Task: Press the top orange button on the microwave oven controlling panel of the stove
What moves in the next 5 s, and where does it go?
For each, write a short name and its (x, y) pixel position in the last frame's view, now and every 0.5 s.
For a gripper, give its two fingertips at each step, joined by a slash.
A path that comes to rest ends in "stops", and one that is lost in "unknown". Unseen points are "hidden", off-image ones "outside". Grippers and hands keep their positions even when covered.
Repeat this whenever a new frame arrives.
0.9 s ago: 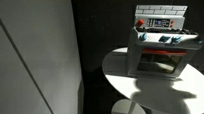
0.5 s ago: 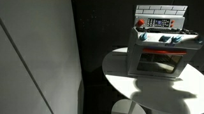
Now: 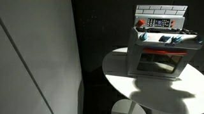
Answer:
black robot gripper: outside outside outside (195, 21)/(203, 23) (188, 21)/(201, 22) (180, 23)/(197, 23) (174, 23)/(191, 24) (173, 23)/(189, 24) (172, 22)/(188, 25) (172, 22)/(187, 25) (174, 22)/(191, 23)

